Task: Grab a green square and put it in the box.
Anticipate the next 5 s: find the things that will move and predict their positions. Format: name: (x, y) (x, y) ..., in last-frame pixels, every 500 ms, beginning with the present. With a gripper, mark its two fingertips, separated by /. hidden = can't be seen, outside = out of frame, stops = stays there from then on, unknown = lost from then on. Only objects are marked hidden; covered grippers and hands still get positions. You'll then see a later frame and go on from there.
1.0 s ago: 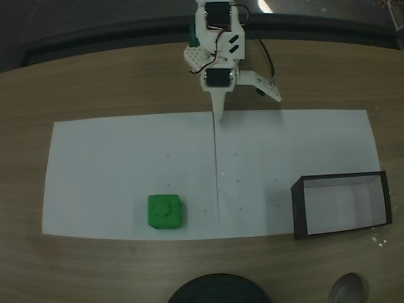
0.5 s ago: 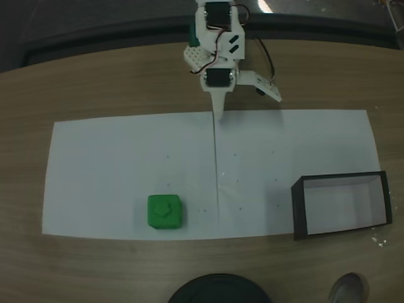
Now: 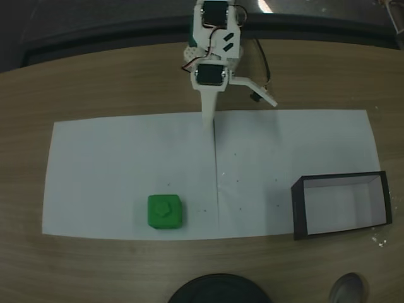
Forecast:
green cube block: (165, 211) (165, 211) (165, 211) (165, 211) (182, 203) (271, 162) (360, 120) (350, 163) (338, 199) (323, 203) (323, 204)
white robot gripper: (207, 128)/(207, 129) (182, 116)/(178, 108) (163, 186)/(157, 204) (163, 202)/(153, 235) (182, 193)/(178, 224) (263, 150)/(278, 174) (343, 107)/(378, 124) (340, 152)/(367, 168) (337, 186)/(357, 202) (329, 151)/(346, 166) (291, 40)/(293, 42)

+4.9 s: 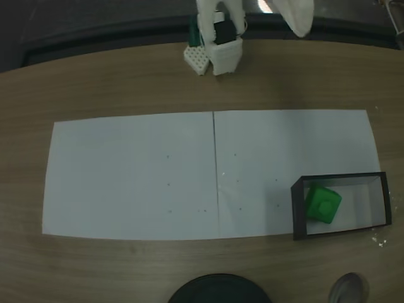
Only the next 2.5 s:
white robot gripper: (299, 35)/(302, 37) (256, 63)/(258, 63) (213, 91)/(213, 90) (213, 112)/(213, 113) (219, 122)/(219, 124) (218, 118)/(218, 120)

